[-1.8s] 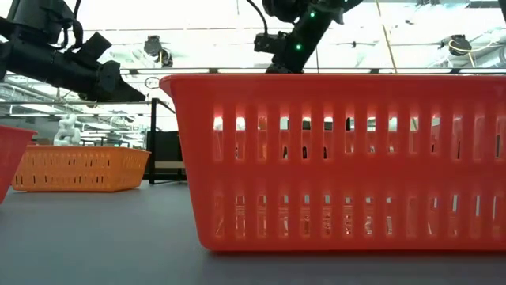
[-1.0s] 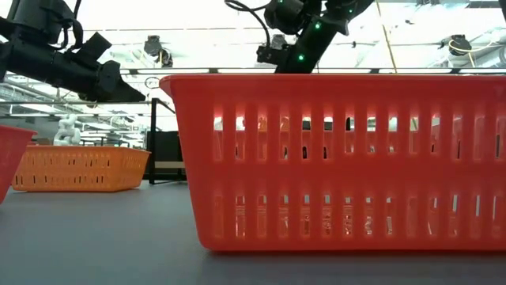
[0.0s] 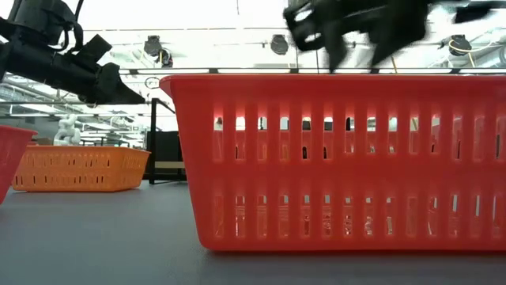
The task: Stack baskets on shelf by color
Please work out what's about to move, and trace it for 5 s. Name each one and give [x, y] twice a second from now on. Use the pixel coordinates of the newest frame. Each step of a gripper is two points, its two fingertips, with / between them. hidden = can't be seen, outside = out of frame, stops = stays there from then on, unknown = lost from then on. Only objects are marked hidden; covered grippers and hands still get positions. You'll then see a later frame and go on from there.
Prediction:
red plastic basket: [356, 162] [356, 162] [360, 148] hidden [215, 64] [207, 100] [207, 122] [209, 138] [210, 145] stops
robot's left gripper: [140, 102]/[145, 101] [142, 100]/[146, 99] [143, 94]/[148, 93] [143, 94]/[148, 93] [143, 94]/[148, 92] [143, 97]/[148, 96] [143, 96]/[148, 95] [143, 97]/[148, 96] [143, 96]/[148, 95] [144, 93]/[148, 92] [137, 112]/[142, 111]
robot's right gripper: [357, 64]/[325, 68] [458, 78]/[407, 69] [437, 149]/[401, 140] outside [222, 42]/[222, 42] [210, 113]/[210, 113] [213, 120]/[215, 120] [193, 106]/[196, 109] [149, 138]/[144, 125] [130, 143]/[127, 133] [87, 88]/[88, 78]

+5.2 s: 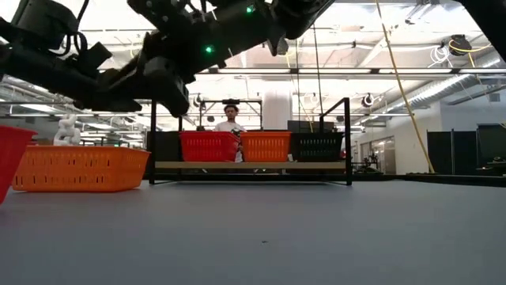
black plastic basket: hidden hidden hidden hidden [102, 160] [105, 163] [107, 165] [105, 161] [112, 126] [121, 74] [106, 30]
black metal shelf with wooden board: [251, 150] [251, 150] [251, 150] [251, 150] [251, 150] [251, 150] [251, 150] [251, 150] [251, 150] [258, 150] [263, 150]
orange plastic basket: [266, 147] [266, 147] [266, 147] [266, 147] [266, 147] [266, 147] [266, 147] [266, 147] [266, 147] [273, 147] [277, 146]
black plastic basket: [318, 147] [318, 147] [318, 147] [318, 147] [318, 147] [318, 147] [318, 147] [318, 147] [318, 147] [326, 147] [331, 147]
robot's left gripper: [137, 111]/[142, 109] [120, 136]/[124, 135] [84, 145]/[96, 145] [66, 160]/[79, 162] [82, 161]/[84, 162] [82, 160]/[98, 160] [103, 158]/[113, 157] [96, 167]/[97, 167] [109, 110]/[109, 110] [127, 66]/[127, 66] [131, 41]/[131, 41]
robot's right gripper: [111, 94]/[116, 84] [174, 53]/[178, 55] [264, 41]/[266, 46] [276, 51]/[279, 54] [276, 51]/[279, 54] [276, 52]/[279, 55] [276, 52]/[279, 55] [276, 51]/[279, 55] [277, 53]/[279, 56] [277, 30]/[275, 35] [280, 13]/[275, 17]

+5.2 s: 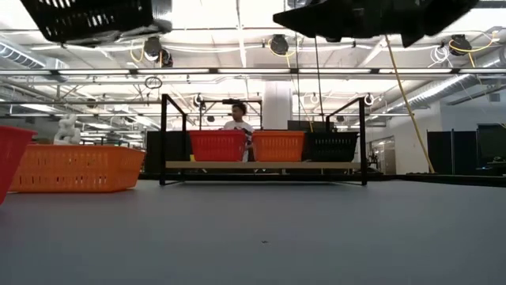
black plastic basket: [96, 12] [129, 85] [137, 87] [145, 91] [152, 101] [167, 104] [174, 92] [208, 77] [249, 60] [285, 55] [313, 83]
robot's left gripper: [141, 16]/[141, 16] [172, 76]/[172, 76] [181, 92]/[181, 92] [187, 94]/[187, 94] [188, 99]/[188, 99] [192, 97]/[192, 96] [204, 90]/[203, 89] [204, 87]/[204, 85] [217, 63]/[219, 57] [211, 74]/[215, 71] [183, 97]/[189, 98]
robot's right gripper: [276, 12]/[271, 14] [250, 55]/[238, 38] [216, 122]/[201, 104] [224, 103]/[210, 85] [245, 115]/[229, 99] [247, 96]/[232, 79] [235, 105]/[222, 91] [253, 106]/[253, 106] [281, 43]/[281, 43] [289, 58]/[289, 58] [308, 81]/[308, 81]

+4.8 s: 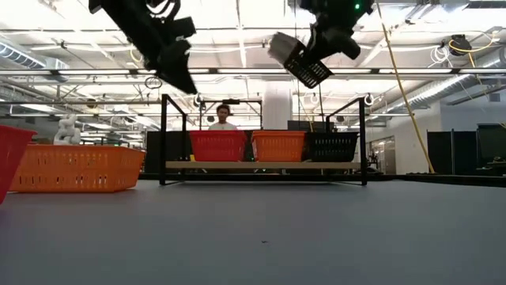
black plastic basket: [300, 61] [321, 105] [327, 130] [329, 134] [325, 131] [325, 140] [326, 144] stops
robot's left gripper: [190, 92]/[196, 93] [183, 96]/[190, 98] [185, 95]/[192, 96] [185, 95]/[192, 96] [174, 102]/[180, 104] [160, 105]/[164, 106] [155, 110]/[157, 109] [134, 143]/[146, 136] [128, 156]/[140, 152] [131, 127]/[139, 120] [129, 68]/[137, 61]
robot's right gripper: [301, 64]/[301, 64] [318, 107]/[318, 107] [328, 128]/[328, 128] [325, 135]/[325, 135] [316, 113]/[317, 110] [338, 140]/[337, 137] [319, 99]/[318, 99] [301, 76]/[299, 80] [299, 59]/[295, 62] [281, 61]/[278, 62] [155, 117]/[154, 113]

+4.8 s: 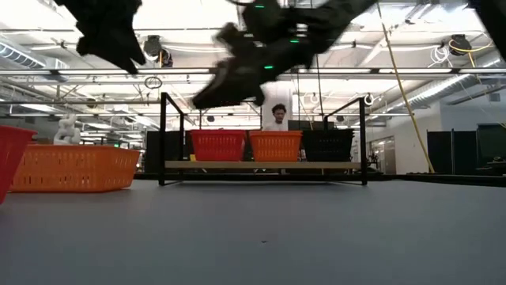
orange plastic basket: [69, 169] [69, 169] [113, 133] [188, 74] [238, 64] [271, 86] [276, 103] [278, 121] [274, 142] stops
robot's left gripper: [138, 73]/[145, 65] [128, 61]/[137, 58] [129, 64]/[139, 61] [125, 64]/[135, 62] [122, 64]/[133, 62] [124, 66]/[135, 65] [127, 70]/[137, 69] stops
robot's right gripper: [193, 104]/[191, 102] [134, 156]/[128, 139] [126, 178]/[121, 166] [183, 70]/[182, 70] [255, 34]/[255, 34] [266, 85]/[266, 85] [270, 107]/[270, 107] [274, 115]/[275, 114] [266, 111]/[265, 109] [298, 102]/[297, 100] [322, 134]/[321, 133]

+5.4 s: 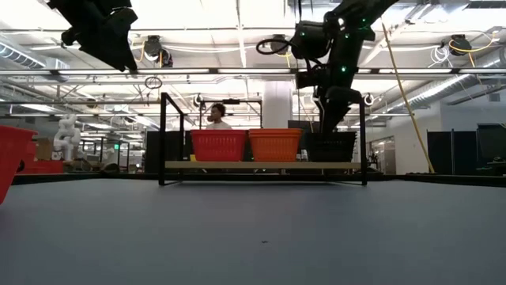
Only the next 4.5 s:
robot's right gripper: [323, 137]/[322, 135] [319, 124]/[318, 121] [316, 138]/[315, 134] [313, 137]/[313, 136] [314, 135]/[314, 134] [313, 120]/[312, 119] [272, 111]/[272, 109] [273, 130]/[273, 127] [277, 130]/[276, 130] [269, 110]/[269, 110]

